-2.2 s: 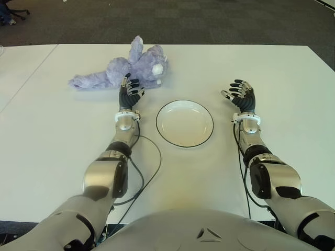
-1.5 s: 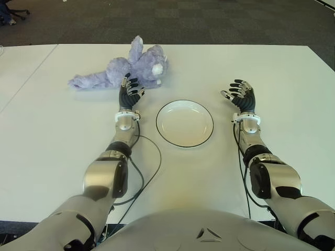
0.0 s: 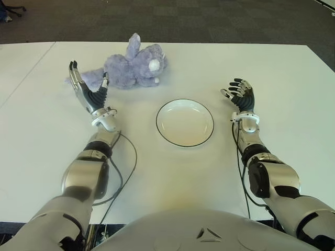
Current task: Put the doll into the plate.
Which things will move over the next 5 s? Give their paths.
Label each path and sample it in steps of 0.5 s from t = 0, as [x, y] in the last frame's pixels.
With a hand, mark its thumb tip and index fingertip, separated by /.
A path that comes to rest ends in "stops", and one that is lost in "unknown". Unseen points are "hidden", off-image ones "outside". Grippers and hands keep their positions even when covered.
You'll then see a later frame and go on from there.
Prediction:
purple plush rabbit doll: [128, 68] [129, 67] [129, 67] [129, 67] [129, 67] [129, 67] [134, 66] [145, 66] [150, 65] [151, 65] [154, 65]
left robot hand: [106, 74]/[75, 62] [103, 50]/[71, 31] [101, 49]/[79, 23] [99, 47]/[86, 15] [100, 69]/[95, 37] [101, 88]/[99, 63] [107, 97]/[106, 78] [120, 95]/[118, 77] [128, 95]/[124, 77] [130, 96]/[126, 77] [129, 102]/[128, 84]

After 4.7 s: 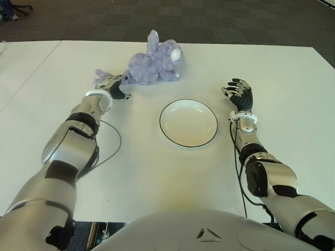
purple plush rabbit doll: [151, 64] [156, 65] [164, 71] [174, 79] [170, 76] [165, 74] [165, 74] [165, 74] [165, 74] [165, 74] [163, 72]
left robot hand: [130, 96]/[126, 78] [129, 106]/[129, 88] [125, 119]/[133, 101] [112, 141]/[131, 123] [107, 140]/[130, 130] [116, 129]/[144, 111] [138, 98]/[155, 67] [150, 66]/[158, 34] [158, 67]/[161, 39] [165, 79]/[164, 58] [165, 83]/[158, 66]

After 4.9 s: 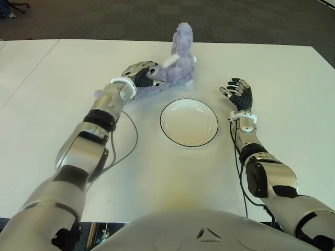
purple plush rabbit doll: [163, 72] [163, 72] [162, 72] [163, 73] [165, 74] [166, 75] [166, 75] [165, 75] [163, 74] [159, 71] [146, 59]
left robot hand: [164, 83]/[158, 65] [165, 83]/[160, 66] [165, 84]/[159, 66] [167, 87]/[161, 69] [169, 89]/[163, 72] [170, 91]/[165, 74] [169, 92]/[166, 74] [167, 92]/[166, 74] [162, 89]/[163, 72] [156, 84]/[159, 67] [143, 70]/[148, 50]

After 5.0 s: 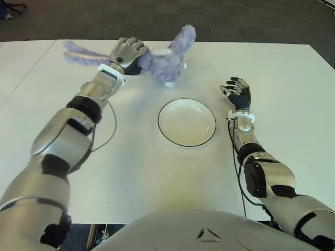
purple plush rabbit doll: [146, 59] [133, 62] [124, 82] [122, 105] [126, 107] [125, 106] [125, 106] [125, 106] [125, 106] [125, 106] [130, 101]
left robot hand: [143, 70]/[148, 50] [148, 72]/[155, 52] [152, 73]/[163, 56] [158, 83]/[171, 71] [166, 91]/[179, 78] [170, 92]/[183, 79] [157, 88]/[162, 73] [138, 104]/[127, 58] [134, 112]/[121, 73] [139, 121]/[125, 86] [144, 116]/[133, 84]

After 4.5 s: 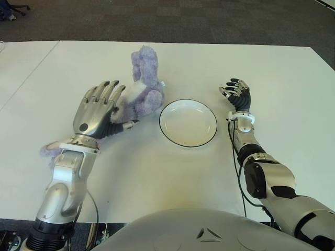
purple plush rabbit doll: [125, 106] [130, 101] [135, 96] [140, 92] [136, 85] [132, 79] [127, 76] [125, 77] [126, 77] [135, 65] [144, 55]
left robot hand: [139, 121]/[125, 86] [144, 116]/[133, 84] [150, 111]/[142, 81] [155, 106]/[150, 79] [147, 95]/[145, 75] [140, 85]/[140, 71] [134, 84]/[135, 70] [131, 83]/[134, 69] [130, 83]/[135, 68] [136, 77]/[145, 56] [143, 75]/[152, 44]

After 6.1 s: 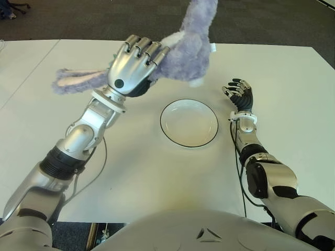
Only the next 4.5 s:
purple plush rabbit doll: [161, 59] [194, 78] [216, 94] [221, 106] [219, 108] [213, 106] [206, 104] stops
white plate with dark rim: [189, 123] [189, 123] [189, 123] [189, 123] [188, 123] [183, 120] [178, 117] stops
left robot hand: [157, 79]/[169, 49] [180, 96]/[193, 69] [198, 107]/[210, 84] [202, 111]/[215, 95] [193, 117]/[208, 105] [184, 113]/[197, 101] [174, 109]/[186, 96] [160, 95]/[170, 83] [158, 86]/[166, 75] [157, 78]/[162, 67]

